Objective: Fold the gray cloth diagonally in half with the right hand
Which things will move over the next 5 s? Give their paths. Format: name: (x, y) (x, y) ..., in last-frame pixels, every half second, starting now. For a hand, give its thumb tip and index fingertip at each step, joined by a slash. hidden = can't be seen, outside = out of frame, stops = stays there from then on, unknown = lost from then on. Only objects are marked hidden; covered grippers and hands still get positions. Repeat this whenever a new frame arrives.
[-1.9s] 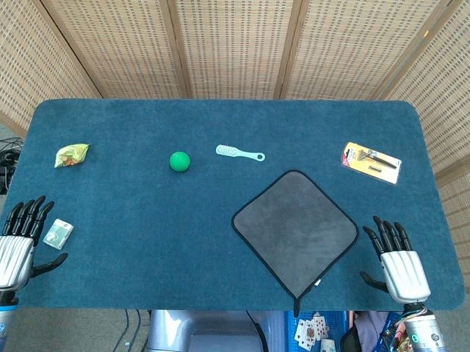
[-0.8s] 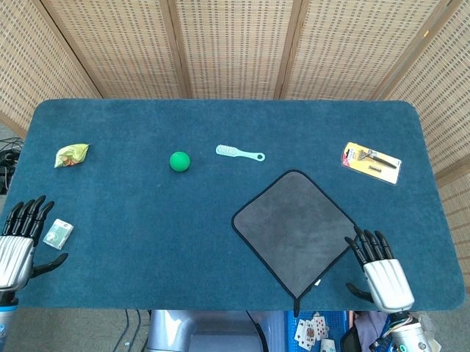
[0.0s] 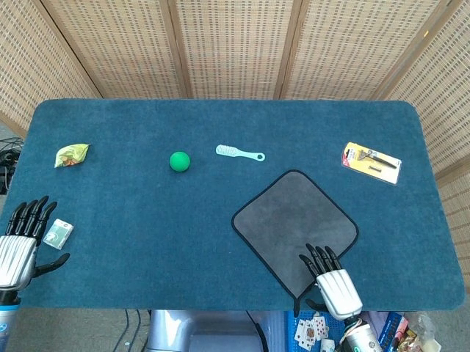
right robot hand: (306, 300)/(300, 255) (303, 305)/(297, 261) (304, 304)/(297, 260) (302, 303)/(296, 260) (298, 300)/(293, 259) (296, 296)/(292, 258) (298, 292)/(293, 257) (299, 289)/(297, 264) (301, 288)/(302, 274) (302, 286)/(304, 277) (302, 279)/(305, 273)

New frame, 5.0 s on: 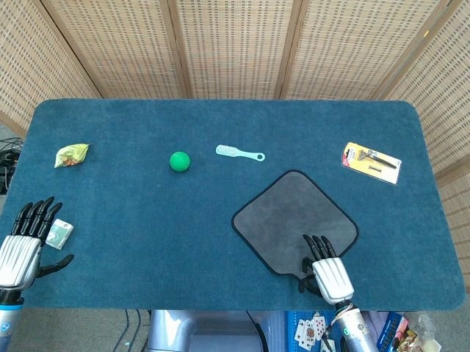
gray cloth with green underside: (295, 228) (295, 224) (295, 221) (295, 217) (295, 213) (295, 211) (295, 209) (295, 208) (295, 207) (295, 205) (295, 203)
right robot hand: (302, 279)/(305, 273) (301, 262)/(302, 256) (293, 246)/(295, 240) (291, 225)/(292, 219) (293, 210)/(295, 203) (297, 204)/(297, 195) (301, 195)/(302, 187) (301, 192)/(301, 183) (297, 188)/(297, 180) (296, 183)/(297, 175) (298, 179)/(298, 171)

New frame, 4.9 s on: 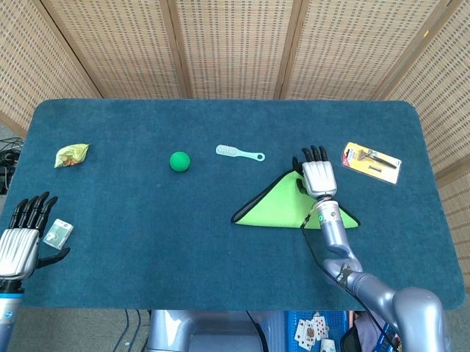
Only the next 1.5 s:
right robot hand: (297, 179)/(298, 172) (298, 177)/(299, 170) (299, 181)/(299, 157) (304, 189)/(303, 152)

